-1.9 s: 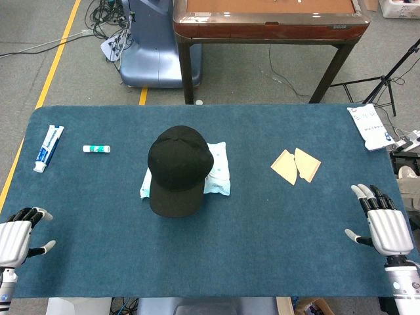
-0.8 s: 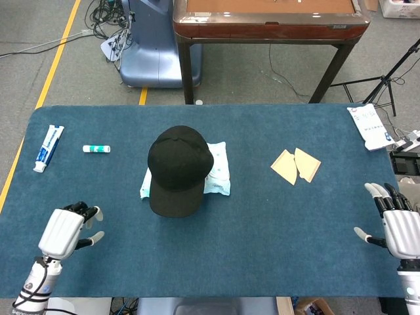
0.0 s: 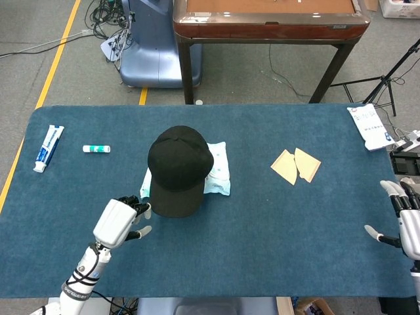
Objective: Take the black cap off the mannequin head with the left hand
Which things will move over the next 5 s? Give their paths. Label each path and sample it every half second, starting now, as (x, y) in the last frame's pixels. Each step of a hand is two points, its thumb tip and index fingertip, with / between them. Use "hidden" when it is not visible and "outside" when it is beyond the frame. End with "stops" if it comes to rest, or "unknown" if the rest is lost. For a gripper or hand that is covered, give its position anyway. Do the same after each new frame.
left hand: (150, 227)/(148, 217) (160, 223)/(158, 214) (168, 220)/(166, 211) (171, 217)/(170, 208) (176, 215)/(174, 205) (180, 214)/(176, 204) (180, 212)/(177, 204) (179, 211)/(178, 203) (178, 211)/(178, 203) (172, 211)/(173, 201) (163, 208)/(164, 200)
right hand: (366, 226)/(381, 182) (371, 226)/(389, 181) (374, 226)/(394, 181) (375, 226)/(395, 181) (375, 226)/(395, 181) (375, 226)/(394, 181) (375, 226)/(395, 181) stops

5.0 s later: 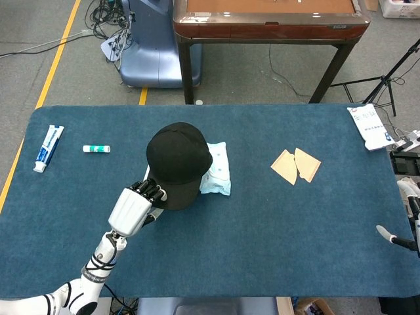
black cap: (178, 165) (178, 163) (177, 159) (175, 154) (175, 147) (174, 137) (166, 124) (136, 114) (95, 120) (85, 153) (79, 189)
left hand: (163, 208)/(163, 199) (156, 203)/(157, 195) (150, 192)/(150, 184) (148, 181)/(147, 174) (148, 169)/(146, 163) (149, 156)/(147, 150) (142, 140)/(139, 135) (113, 128)/(110, 122) (77, 133)/(73, 126) (67, 180)/(69, 167) (60, 223)/(66, 201)

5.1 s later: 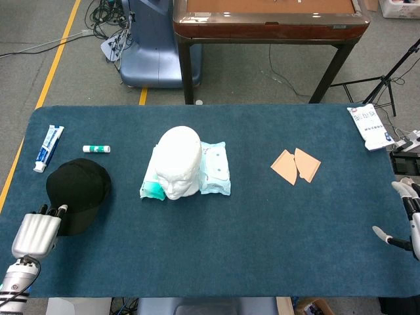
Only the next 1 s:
black cap: (77, 196) (82, 206) (82, 206)
left hand: (59, 231)/(65, 207) (51, 255)/(61, 211) (58, 241)/(56, 215)

